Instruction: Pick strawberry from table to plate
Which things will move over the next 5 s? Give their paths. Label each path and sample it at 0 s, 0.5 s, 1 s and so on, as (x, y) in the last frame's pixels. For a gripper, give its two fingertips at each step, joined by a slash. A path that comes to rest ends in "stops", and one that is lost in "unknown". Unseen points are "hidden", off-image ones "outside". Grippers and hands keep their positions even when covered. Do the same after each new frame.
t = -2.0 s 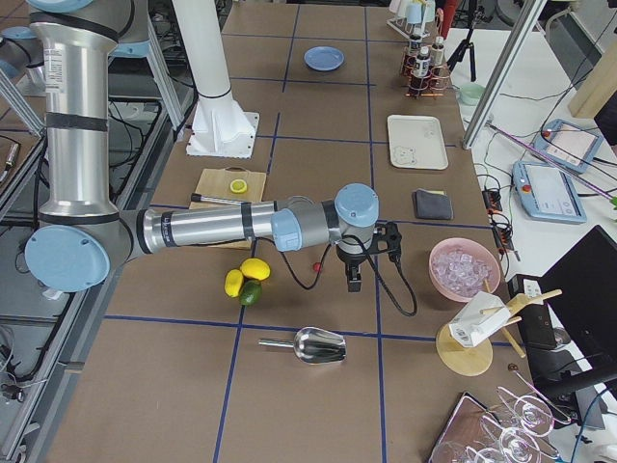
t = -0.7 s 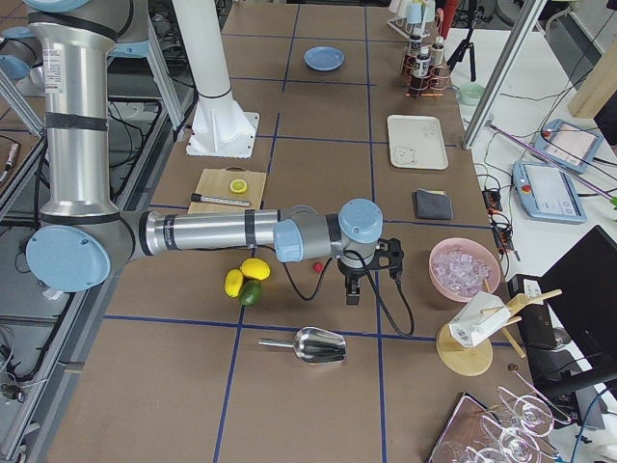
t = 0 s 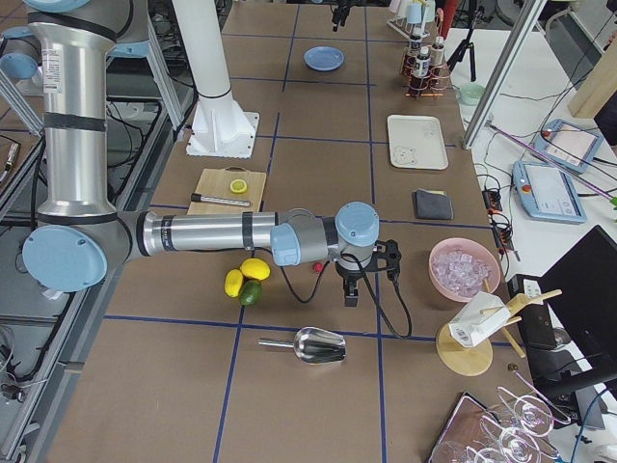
blue plate: (324, 59) (324, 59) (324, 59) (326, 59) (333, 64) (341, 80) (336, 102) (334, 118) (333, 133) (333, 136) (333, 138)
robot's left gripper: (341, 26)/(334, 31) (338, 39)/(330, 44) (336, 46)/(328, 50) (332, 50)/(331, 51) (338, 47)/(338, 47) (340, 70)/(340, 70) (333, 91)/(333, 91) (333, 108)/(333, 108) (329, 120)/(329, 120) (329, 118)/(329, 121) (333, 111)/(334, 114)
robot's right gripper: (348, 267)/(349, 299) (348, 265)/(349, 297) (349, 263)/(350, 295) (349, 263)/(351, 295) (350, 260)/(352, 292) (349, 257)/(351, 289) (348, 258)/(350, 290) (347, 258)/(349, 290) (346, 256)/(348, 287) (343, 240)/(347, 268) (334, 235)/(334, 261)

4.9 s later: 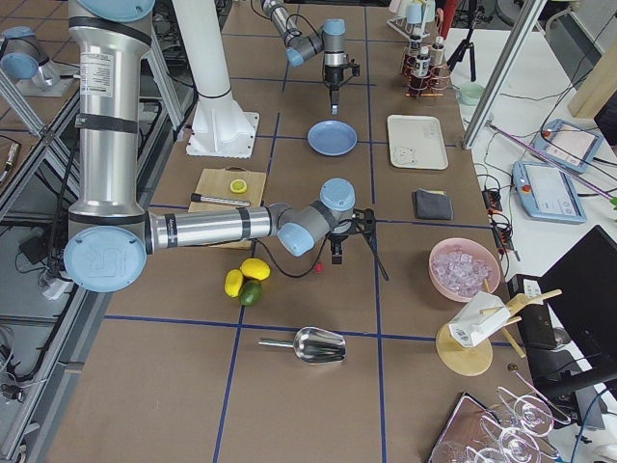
robot's left gripper: (333, 111)/(333, 115) (335, 110)/(335, 113) (335, 109)/(335, 113) (335, 108)/(335, 112) (341, 86)/(342, 89) (346, 60)/(344, 65) (350, 40)/(346, 46) stops
robot's right gripper: (337, 233)/(337, 259) (325, 250)/(324, 274) (322, 259)/(320, 279) (320, 258)/(320, 267) (328, 205)/(327, 213) (332, 148)/(330, 156) (324, 130)/(321, 136) (327, 135)/(325, 141) (330, 136)/(328, 141) (333, 137)/(330, 143) (333, 140)/(331, 145)

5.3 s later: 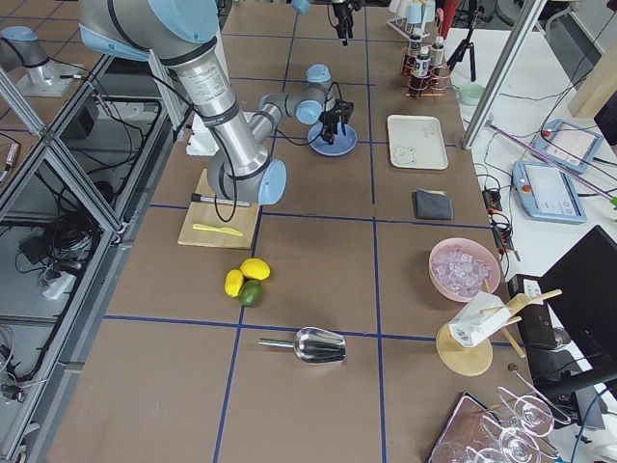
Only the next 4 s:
robot's left gripper: (350, 39)/(345, 45) (350, 39)/(345, 45) (350, 36)/(345, 43) (347, 18)/(341, 24) (345, 4)/(339, 9) outside/(336, 3) outside stops
robot's right gripper: (335, 135)/(331, 144) (340, 120)/(333, 137) (351, 116)/(341, 137) (350, 175)/(345, 201) (342, 243)/(344, 273) (334, 255)/(338, 287) (337, 250)/(341, 282) stops

